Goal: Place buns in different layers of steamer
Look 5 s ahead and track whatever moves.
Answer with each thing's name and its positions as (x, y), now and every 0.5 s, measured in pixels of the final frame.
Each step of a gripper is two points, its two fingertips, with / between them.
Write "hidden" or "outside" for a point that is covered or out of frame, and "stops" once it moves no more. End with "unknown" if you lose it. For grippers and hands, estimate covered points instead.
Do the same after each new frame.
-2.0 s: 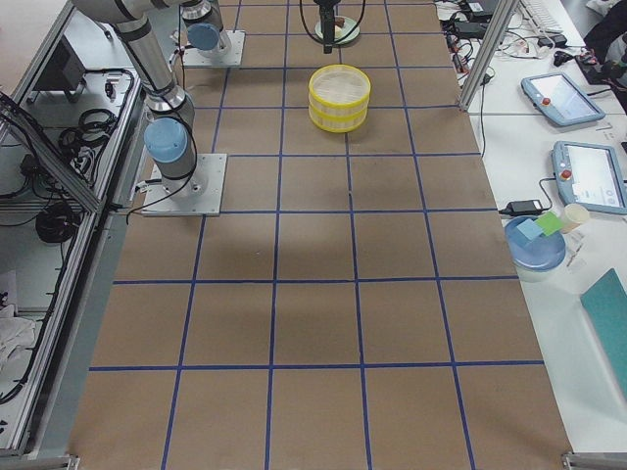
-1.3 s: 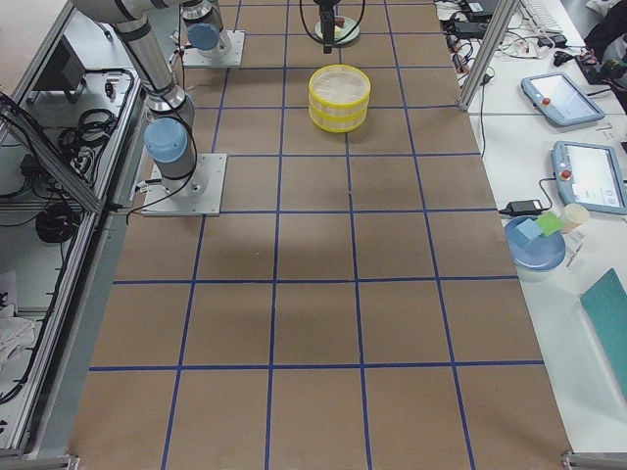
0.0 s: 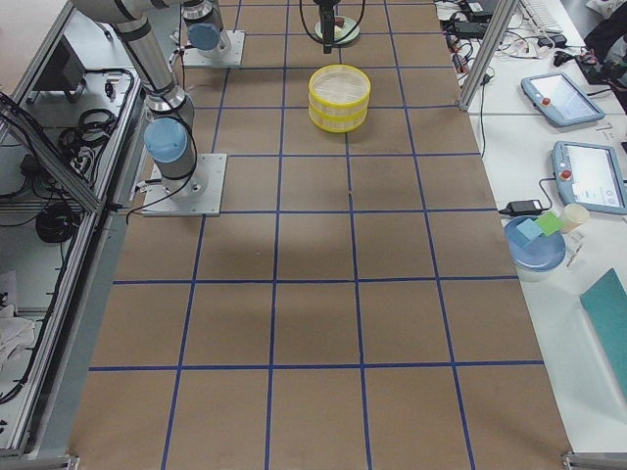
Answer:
robot's left gripper: outside outside outside outside outside/(331, 1) (339, 3)/(333, 12) (341, 14)/(333, 22) (341, 21)/(331, 28) (339, 28)/(330, 33) (337, 30)/(334, 32) (346, 17)/(344, 18)
robot's right gripper: (326, 35)/(328, 54) (326, 35)/(328, 53) (325, 36)/(328, 54) (329, 36)/(331, 53) (345, 53)/(347, 70) (348, 69)/(349, 86) (339, 87)/(340, 103) (336, 98)/(337, 112) (336, 107)/(336, 115) (337, 108)/(338, 110) (338, 90)/(338, 92)

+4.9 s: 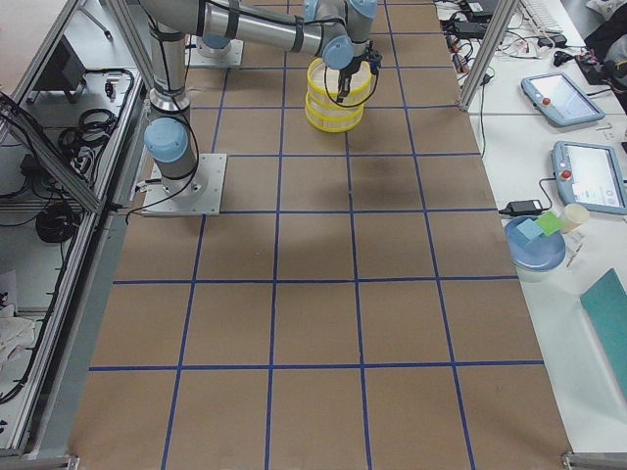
yellow steamer upper layer: (339, 82) (330, 73) (320, 64) (315, 59) (315, 59) (315, 59) (316, 59) (320, 62) (332, 72) (343, 81) (340, 84)
robot's left gripper: (343, 20)/(342, 21) (354, 18)/(353, 19) (351, 44)/(351, 46) (344, 69)/(343, 70) (340, 82)/(339, 83) (347, 72)/(340, 80) (352, 54)/(344, 66) (356, 32)/(351, 43) (357, 0)/(353, 14) outside/(347, 4) (343, 0)/(343, 12)
robot's right gripper: (339, 95)/(339, 97) (329, 80)/(329, 82) (321, 82)/(321, 84) (317, 83)/(317, 85) (317, 83)/(318, 85) (318, 83)/(318, 85) (318, 83)/(318, 85) (325, 85)/(325, 87) (347, 96)/(348, 97) (345, 102)/(346, 103) (341, 108)/(341, 110)

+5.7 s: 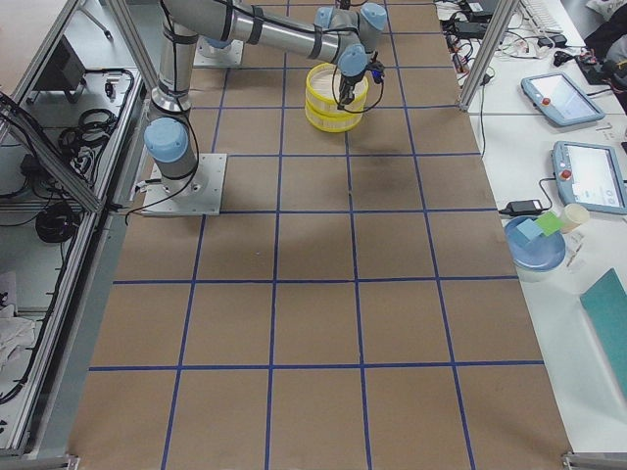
robot's left gripper: (341, 14)/(341, 25) (339, 18)/(339, 28) (337, 21)/(337, 28) (338, 21)/(338, 24) (345, 13)/(345, 15) (350, 0)/(350, 2) outside outside (354, 9)/(354, 10) (350, 35)/(350, 36) (348, 60)/(348, 61)
robot's right gripper: (340, 108)/(340, 109) (339, 108)/(339, 110) (338, 109)/(338, 111) (337, 109)/(338, 111) (337, 110)/(338, 111) (338, 110)/(338, 111) (338, 108)/(338, 112) (342, 73)/(344, 88) (331, 32)/(331, 50) stops

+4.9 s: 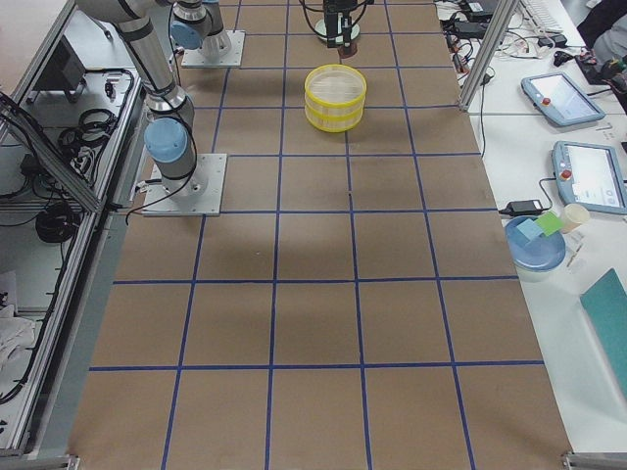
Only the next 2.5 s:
brown bun: (347, 50) (335, 67) (322, 85) (319, 89) stops
robot's left gripper: (348, 56)/(348, 57) (347, 58)/(346, 63) (348, 45)/(347, 53) (352, 7)/(351, 17) outside outside

